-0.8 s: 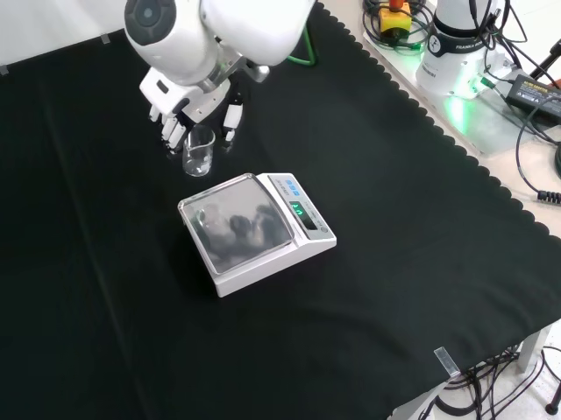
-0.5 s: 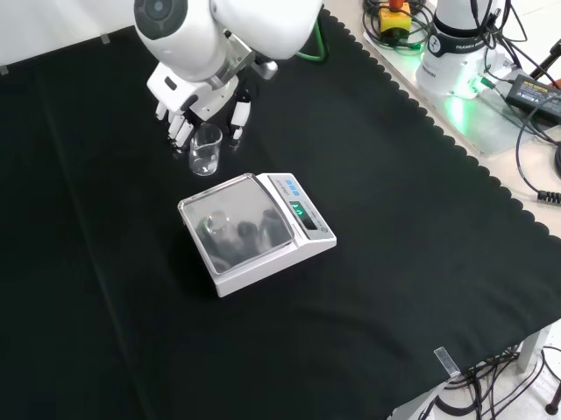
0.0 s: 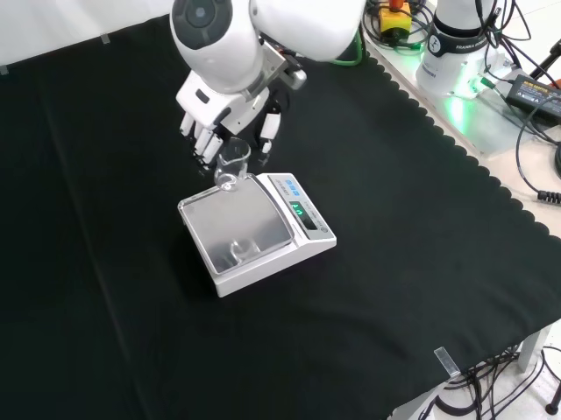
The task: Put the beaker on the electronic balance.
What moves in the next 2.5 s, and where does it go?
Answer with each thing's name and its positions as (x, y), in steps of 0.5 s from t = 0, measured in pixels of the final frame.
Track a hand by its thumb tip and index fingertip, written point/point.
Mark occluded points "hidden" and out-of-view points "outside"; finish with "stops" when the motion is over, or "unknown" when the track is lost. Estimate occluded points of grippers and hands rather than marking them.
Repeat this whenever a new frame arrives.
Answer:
clear glass beaker: (231, 165) (239, 183) (244, 199) stops
white robot hand: (260, 161)/(207, 171) (262, 179)/(216, 191) (262, 194)/(222, 207) (259, 196)/(220, 210) (261, 201)/(222, 214) (264, 194)/(214, 211)

